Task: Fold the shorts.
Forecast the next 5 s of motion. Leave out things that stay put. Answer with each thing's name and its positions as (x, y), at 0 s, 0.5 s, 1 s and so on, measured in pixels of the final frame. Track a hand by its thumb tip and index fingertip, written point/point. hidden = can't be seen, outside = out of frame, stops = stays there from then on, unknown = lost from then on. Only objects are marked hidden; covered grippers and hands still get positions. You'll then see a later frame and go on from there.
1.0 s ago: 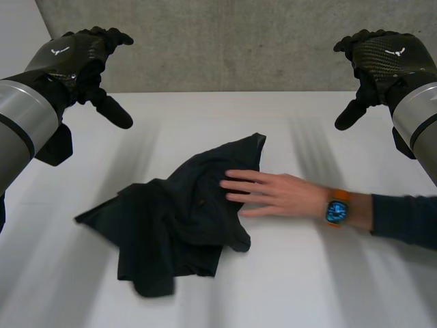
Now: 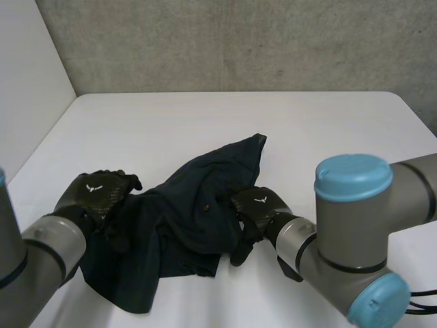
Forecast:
dark shorts: (178, 219) (180, 219) (180, 216) (176, 190) (189, 128) (213, 187) (216, 204) (214, 208) (213, 208) (221, 222) (230, 214)
left robot hand: (123, 248)/(139, 187) (131, 242)/(144, 205) (135, 228)/(145, 210) (124, 195)/(137, 172) outside (167, 125)/(177, 91) (145, 185)/(159, 137) (130, 252)/(148, 195) (135, 307)/(151, 251) (128, 315)/(142, 274) (119, 312)/(132, 286)
right robot hand: (236, 262)/(221, 197) (244, 235)/(232, 194) (260, 204)/(247, 182) (296, 165)/(275, 140) outside (279, 115)/(270, 96) (298, 181)/(278, 149) (310, 233)/(284, 196) (303, 240)/(286, 215) (324, 257)/(307, 235) (347, 273)/(328, 251)

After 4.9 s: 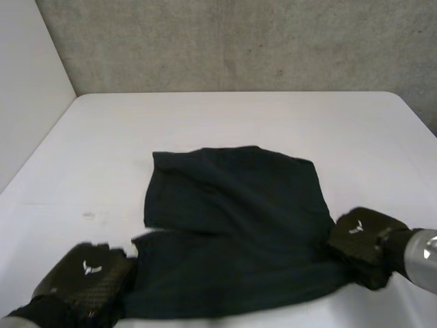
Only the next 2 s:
dark shorts: (229, 236) (237, 125) (241, 58) (228, 159) (223, 209)
left robot hand: (119, 312)/(132, 286) outside outside (141, 200)/(141, 176) (113, 282)/(130, 248)
right robot hand: (347, 273)/(328, 251) outside outside (292, 186)/(277, 163) (308, 260)/(287, 237)

